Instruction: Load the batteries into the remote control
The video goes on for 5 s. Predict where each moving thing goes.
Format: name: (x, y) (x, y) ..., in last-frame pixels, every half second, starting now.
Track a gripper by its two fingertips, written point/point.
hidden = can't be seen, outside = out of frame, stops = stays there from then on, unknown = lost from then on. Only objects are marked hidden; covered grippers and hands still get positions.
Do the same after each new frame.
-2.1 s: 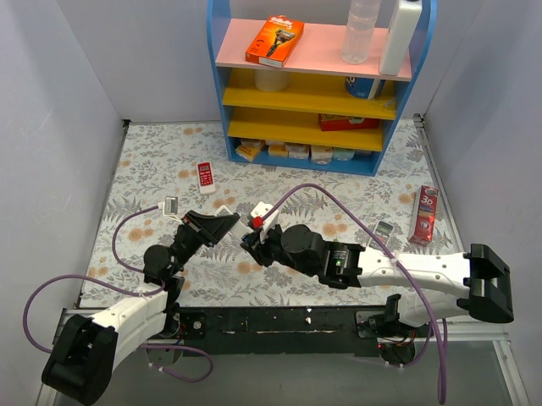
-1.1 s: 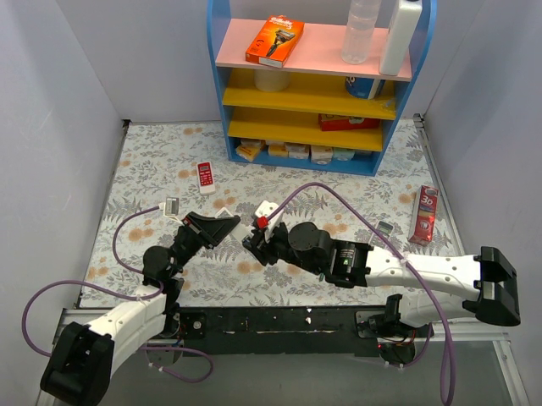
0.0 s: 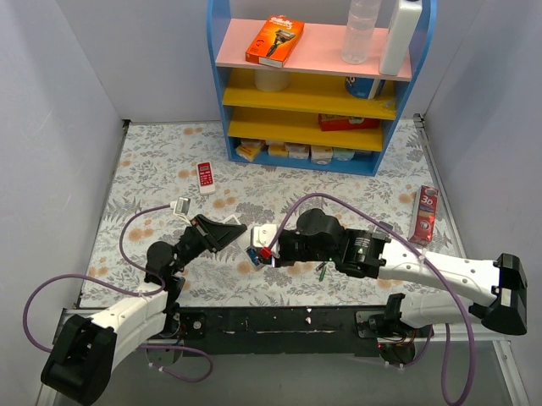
robot's right gripper: (254, 254)/(255, 244) (252, 253)/(252, 246) (249, 254)/(248, 248) (247, 255)/(246, 252) (246, 253)/(246, 252) (247, 250)/(247, 250) (246, 250)/(246, 250) (246, 249)/(246, 249) (245, 252)/(245, 249) (254, 249)/(256, 235) (296, 237)/(310, 225)

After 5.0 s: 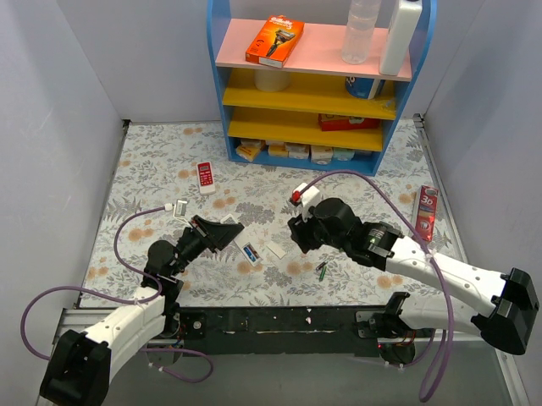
robot's right gripper: (291, 236)/(305, 223) (315, 246)/(329, 240) (315, 245)/(325, 242) (316, 244)/(320, 243) (314, 243)/(315, 242) (280, 246)/(281, 245) (270, 247)/(271, 246) (260, 247)/(261, 246) (258, 248)/(261, 245) stops

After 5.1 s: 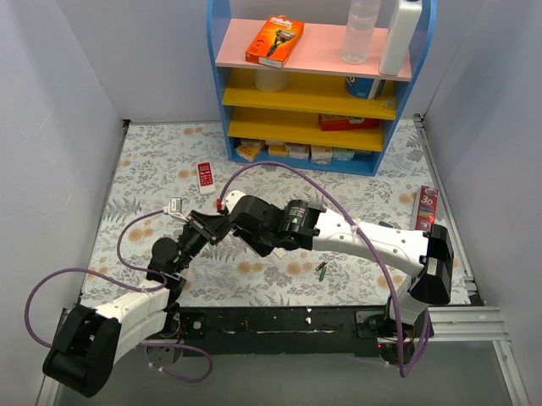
blue battery: hidden hidden hidden (274, 262) (311, 298) (326, 313) (326, 313) hidden hidden hidden hidden
robot's left gripper: (239, 216)/(239, 214) (239, 217)/(239, 215) (238, 217)/(239, 215) (239, 216)/(240, 214) (239, 216)/(239, 214) (236, 218)/(237, 216) (235, 221)/(235, 219) (229, 224)/(230, 222) (230, 225)/(231, 223) (234, 222)/(235, 220) (241, 220)/(241, 218)
robot's right gripper: (256, 244)/(258, 242) (257, 244)/(259, 242) (257, 245)/(260, 240) (259, 240)/(264, 234) (259, 241)/(266, 232) (299, 262)/(311, 250) (321, 305)/(328, 295) (326, 318)/(330, 310) (327, 319)/(328, 316) (313, 305)/(313, 305) (281, 272)/(281, 272)

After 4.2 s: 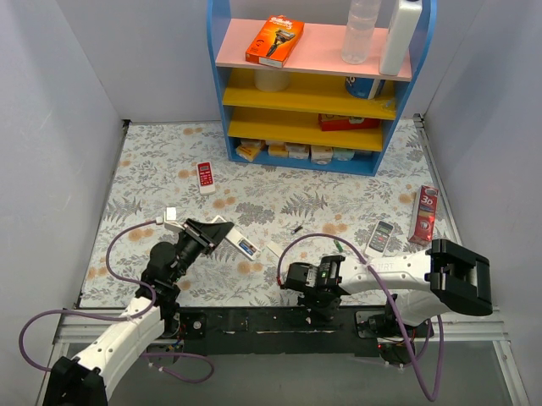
white remote control: (236, 238) (240, 236) (243, 233) (246, 232) stops
blue battery: (246, 249) (250, 247) (254, 246) (257, 244) hidden hidden hidden hidden hidden hidden hidden
robot's left gripper: (230, 224)/(232, 222) (237, 221)/(238, 219) (243, 219)/(243, 217) (243, 216)/(244, 215) stops
robot's right gripper: (328, 317)/(328, 317) (301, 293)/(301, 293) (273, 261)/(273, 261) (268, 242)/(268, 242) (268, 242)/(268, 242) (268, 244)/(269, 242) (263, 244)/(265, 242) (264, 242)/(265, 239) (265, 244)/(268, 239) stops

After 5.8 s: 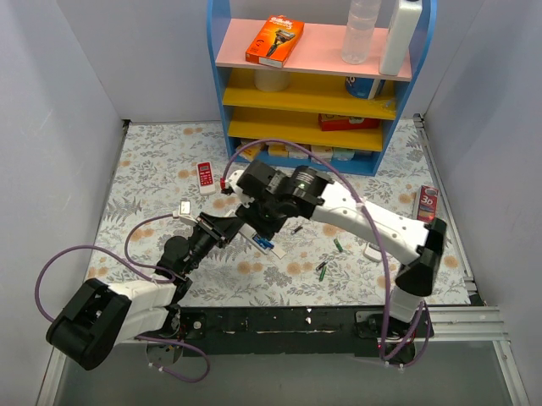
white remote control: (249, 233) (249, 233) (248, 233) (248, 233) (247, 233) (247, 234) (247, 234) (248, 235) (250, 239) (251, 244) (252, 245)
robot's left gripper: (245, 218)/(246, 216) (244, 219)/(245, 217) (244, 220)/(245, 218) (244, 220)/(245, 218) (244, 219)/(244, 217) (244, 220)/(244, 218) (244, 220)/(245, 218) (245, 221)/(245, 219) (248, 224)/(248, 222) (250, 230)/(251, 228) (251, 232)/(252, 230)
robot's right gripper: (261, 235)/(268, 224) (281, 252)/(284, 246) (270, 246)/(273, 241) (270, 249)/(273, 243) (269, 250)/(272, 245) (269, 251)/(271, 246) (266, 248)/(268, 243) (266, 250)/(269, 242) (278, 258)/(278, 248) (273, 261)/(271, 253) (270, 265)/(268, 259)

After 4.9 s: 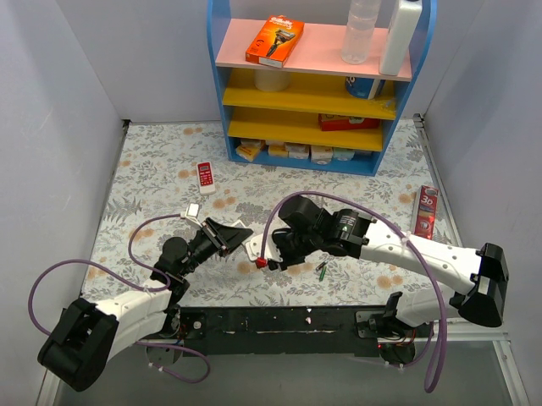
white remote control: (252, 245) (252, 246) (252, 246) (251, 246) (248, 246) (248, 247) (248, 245) (241, 237) (230, 230) (224, 230) (224, 231)
blue battery: hidden hidden hidden hidden hidden hidden (257, 259) (252, 248) (243, 238) (237, 238) (237, 238)
blue battery: hidden hidden hidden hidden hidden hidden (260, 258) (254, 245) (244, 236) (238, 235) (238, 235)
robot's left gripper: (251, 232)/(252, 230) (252, 233)/(253, 231) (252, 233)/(253, 231) (252, 233)/(252, 231) (249, 233)/(250, 231) (249, 234)/(250, 232) (248, 233)/(249, 231) (235, 223)/(237, 221) (223, 218)/(225, 216) (214, 220)/(217, 217) (214, 220)/(216, 217)
robot's right gripper: (270, 264)/(268, 258) (269, 267)/(267, 261) (267, 265)/(265, 260) (265, 264)/(264, 260) (263, 263)/(263, 261) (252, 255)/(252, 253) (253, 251)/(253, 250) (274, 241)/(282, 228) (277, 250)/(288, 238) (270, 249)/(281, 238) (272, 253)/(280, 245)

